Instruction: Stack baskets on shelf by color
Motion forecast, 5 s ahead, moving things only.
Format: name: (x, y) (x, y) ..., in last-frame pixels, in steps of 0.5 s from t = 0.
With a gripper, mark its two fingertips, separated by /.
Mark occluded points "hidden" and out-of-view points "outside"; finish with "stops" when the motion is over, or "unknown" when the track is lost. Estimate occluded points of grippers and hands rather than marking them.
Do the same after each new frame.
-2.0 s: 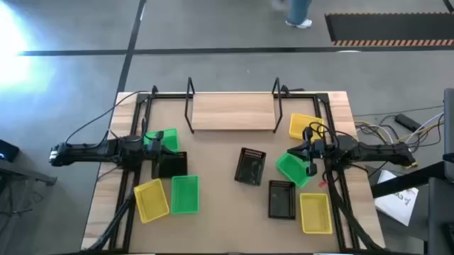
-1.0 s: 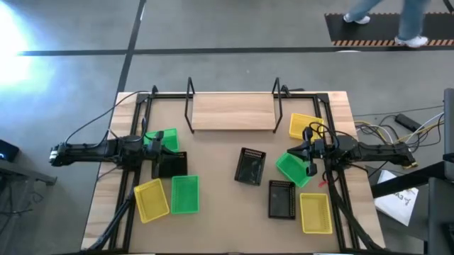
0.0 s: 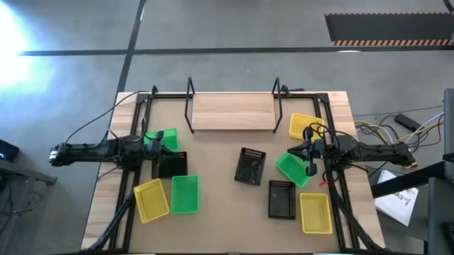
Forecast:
black plastic basket: (250, 166) (250, 166) (250, 166) (250, 166) (250, 166) (250, 165) (248, 146) (250, 116) (261, 107) stops
robot's right gripper: (285, 152)/(285, 152) (300, 136)/(300, 136) (272, 119)/(272, 119) (254, 150)/(255, 148) (247, 182)/(248, 174) (247, 182)/(247, 178) (242, 167)/(242, 167) (254, 122)/(254, 122) (261, 120)/(261, 120) (264, 119)/(264, 115) (259, 137)/(261, 131)

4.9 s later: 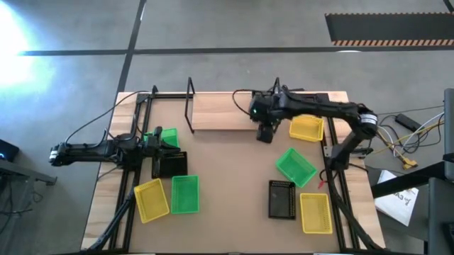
green plastic basket: (185, 194) (185, 194) (185, 194) (185, 194) (185, 194) (185, 193) (185, 192) (184, 191) (195, 203) (239, 157) (222, 102)
robot's left gripper: (182, 151)/(182, 151) (181, 152)/(181, 152) (184, 159)/(184, 159) (187, 182)/(187, 182) (190, 217)/(190, 218) (189, 215)/(191, 223) (190, 210)/(190, 215) (188, 208)/(189, 211) (203, 215)/(203, 215) (242, 164)/(242, 164) (228, 114)/(228, 114)
robot's right gripper: (261, 128)/(263, 122) (270, 180)/(273, 174) (276, 193)/(281, 186) (279, 182)/(283, 175) (283, 177)/(285, 169) (286, 175)/(288, 167) (286, 172)/(288, 165) (285, 169)/(288, 162) (286, 167)/(288, 160) stops

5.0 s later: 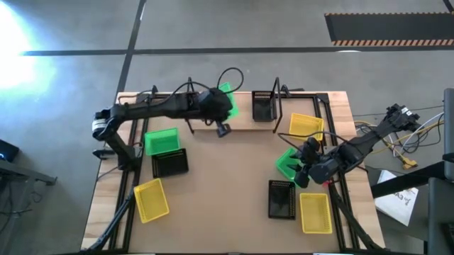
green plastic basket: (222, 102) (213, 110) (206, 106) stops
yellow plastic basket: (316, 213) (316, 213) (316, 213) (316, 213) (316, 213) (316, 213) (316, 213) (314, 213) (307, 212) (299, 211) (282, 187)
robot's left gripper: (228, 114)/(228, 114) (214, 123)/(214, 123) (208, 123)/(208, 123) (206, 119)/(206, 121) (207, 113)/(208, 118) (226, 123)/(228, 128) (232, 159)/(233, 165) (227, 166)/(228, 172) (228, 169)/(228, 175) (209, 159)/(208, 166) (194, 164)/(192, 170)
robot's right gripper: (287, 165)/(290, 158) (284, 160)/(288, 153) (283, 161)/(287, 154) (282, 161)/(286, 155) (282, 162)/(286, 155) (284, 168)/(287, 161) (308, 216)/(307, 208) (315, 243)/(313, 233) (316, 237)/(316, 234) (312, 235)/(312, 235) (249, 194)/(249, 194)

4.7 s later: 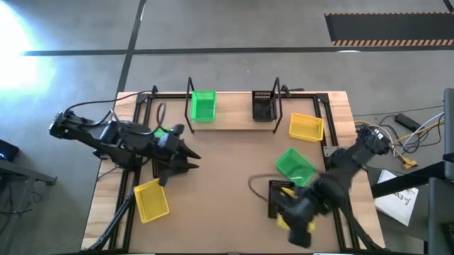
yellow plastic basket: (296, 210) (272, 171) (249, 132) (235, 109) stops
robot's left gripper: (200, 159)/(198, 166) (193, 169)/(192, 175) (202, 175)/(201, 181) (204, 170)/(204, 176) (204, 171)/(204, 176) (203, 171)/(203, 176) (202, 171)/(202, 177) (196, 177)/(196, 182) (182, 199)/(181, 204) (172, 214)/(172, 219) (219, 176)/(221, 180)
robot's right gripper: (292, 226)/(292, 226) (229, 165)/(229, 165) (228, 122)/(228, 122) (233, 118)/(233, 118) (234, 117)/(235, 116) (236, 119)/(236, 115) (236, 130)/(236, 128) (263, 171)/(264, 169) (295, 186)/(295, 184) (299, 202)/(299, 200) (289, 228)/(288, 219)

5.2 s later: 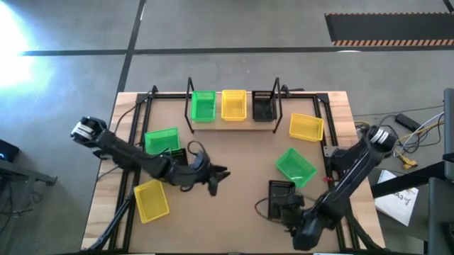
black plastic basket: (282, 200) (281, 199) (280, 199) (270, 199) (248, 172) (256, 114) (260, 103) stops
robot's left gripper: (229, 169)/(231, 173) (235, 179)/(236, 184) (234, 186)/(234, 191) (222, 183)/(222, 188) (209, 182)/(209, 187) (208, 179)/(209, 184) (208, 171)/(210, 176) (209, 170)/(210, 174) stops
robot's right gripper: (286, 232)/(285, 223) (278, 225)/(278, 219) (282, 220)/(282, 217) (273, 224)/(273, 224) (249, 189)/(249, 189) (256, 118)/(256, 118) (265, 110)/(265, 110) (262, 113)/(262, 113) (265, 112)/(265, 105) (252, 119)/(255, 114) (233, 174)/(234, 170)

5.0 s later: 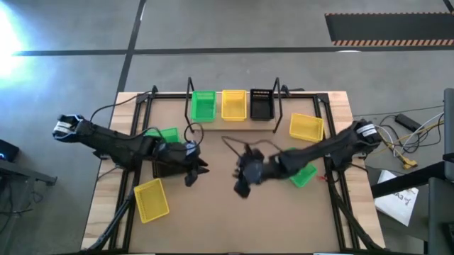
green plastic basket: (162, 142) (162, 142) (162, 142) (162, 142) (169, 146) (180, 154) (190, 133) (199, 112) (206, 96) (206, 99) (205, 102)
black plastic basket: (170, 163) (170, 163) (170, 163) (170, 163) (170, 169) (170, 180) (171, 179) stops
robot's left gripper: (208, 166)/(209, 171) (178, 151)/(182, 154) (170, 138)/(181, 139) (174, 142)/(182, 143) (184, 147)/(184, 147) (184, 164)/(184, 164) (222, 165)/(222, 165) (211, 114)/(211, 114) (197, 107)/(197, 107) (197, 110)/(197, 110) (199, 108)/(198, 115)
robot's right gripper: (233, 174)/(234, 170) (248, 189)/(248, 188) (252, 190)/(252, 188) (265, 185)/(265, 183) (269, 181)/(269, 179) (266, 173)/(267, 171) (268, 169)/(268, 168) stops

